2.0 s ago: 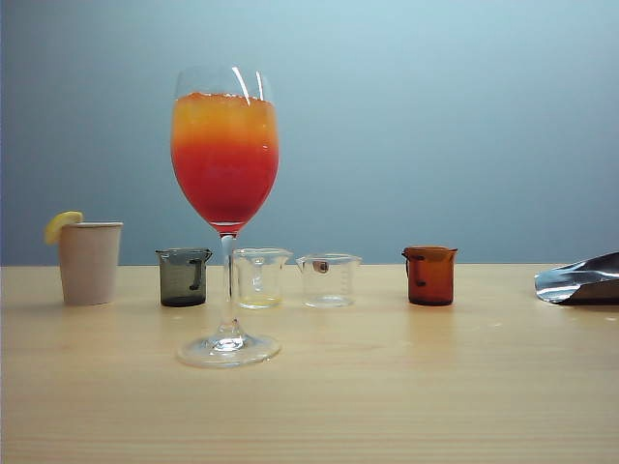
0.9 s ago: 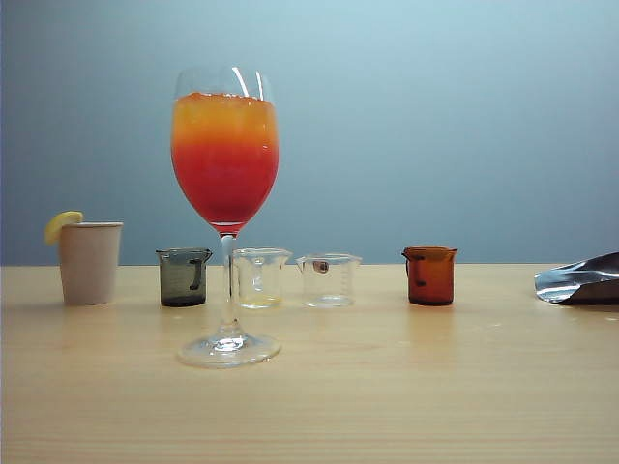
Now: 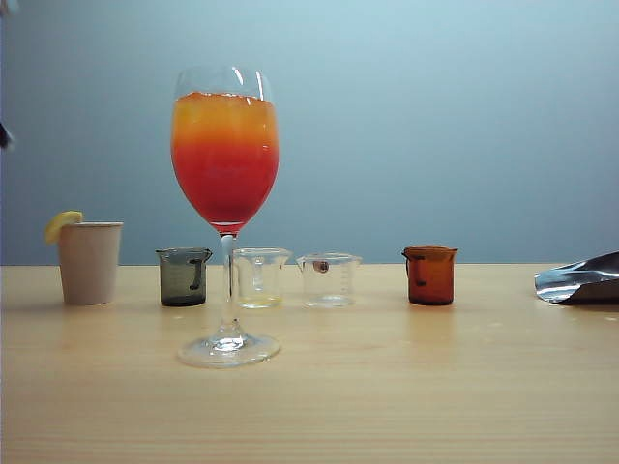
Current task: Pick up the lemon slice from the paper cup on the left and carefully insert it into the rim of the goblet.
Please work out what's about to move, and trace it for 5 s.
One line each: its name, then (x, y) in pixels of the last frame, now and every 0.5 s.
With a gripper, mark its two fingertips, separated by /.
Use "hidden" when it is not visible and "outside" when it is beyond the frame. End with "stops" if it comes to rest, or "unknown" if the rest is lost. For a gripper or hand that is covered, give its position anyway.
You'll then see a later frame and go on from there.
yellow lemon slice: (64, 228) (64, 228) (64, 228) (64, 228) (62, 228) (60, 201) (68, 119) (75, 38) (60, 1) hidden (134, 10)
left black gripper: (7, 147)/(12, 142) (54, 195)/(60, 190) (83, 231)/(87, 225) (81, 236)/(84, 229) (66, 227)/(70, 221) (61, 198)/(65, 192) (66, 117)/(70, 111) (72, 36)/(74, 30) outside outside (135, 6)/(139, 2)

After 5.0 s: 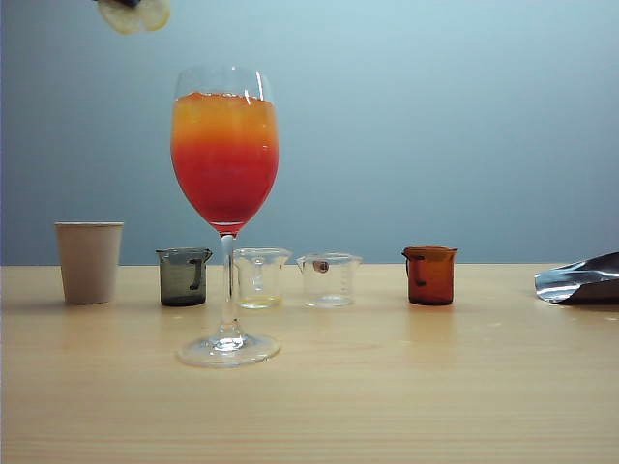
yellow lemon slice: (133, 10) (151, 28) (169, 45) (182, 48) (183, 36) (175, 50) (177, 59) (176, 65) (177, 65) (176, 72) (175, 73)
left black gripper: (134, 5)/(138, 1) (152, 24)/(156, 19) (169, 44)/(173, 37) (183, 48)/(187, 41) (184, 34)/(189, 27) (176, 48)/(181, 42) (178, 58)/(184, 50) (177, 64)/(182, 57) (177, 63)/(184, 56) (178, 67)/(185, 60) (188, 63)/(196, 48)

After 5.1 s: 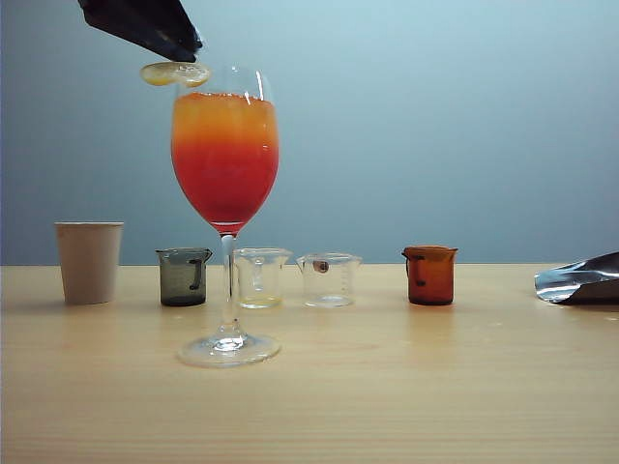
left black gripper: (192, 61)/(200, 44) (196, 33)/(207, 14) (188, 40)/(198, 20) (177, 55)/(186, 35) (177, 63)/(187, 46) (181, 62)/(192, 45) outside outside outside outside outside
right black gripper: outside outside outside outside outside outside outside outside outside (546, 72)/(543, 64) (552, 193)/(549, 183)

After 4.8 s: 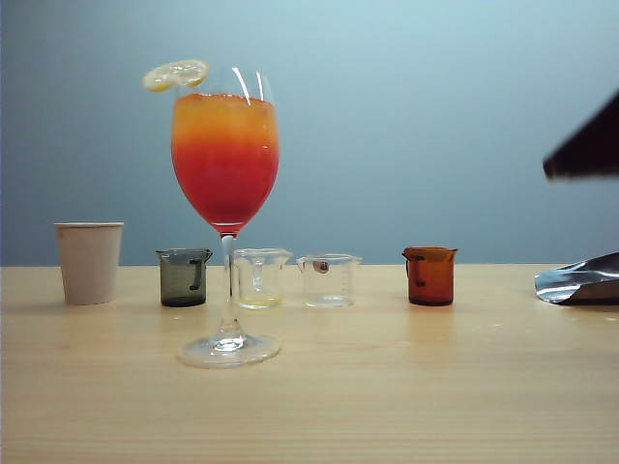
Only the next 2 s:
right black gripper: (547, 175)/(545, 165) (559, 218)/(556, 208) (566, 215)/(563, 205) (567, 214)/(564, 203) outside

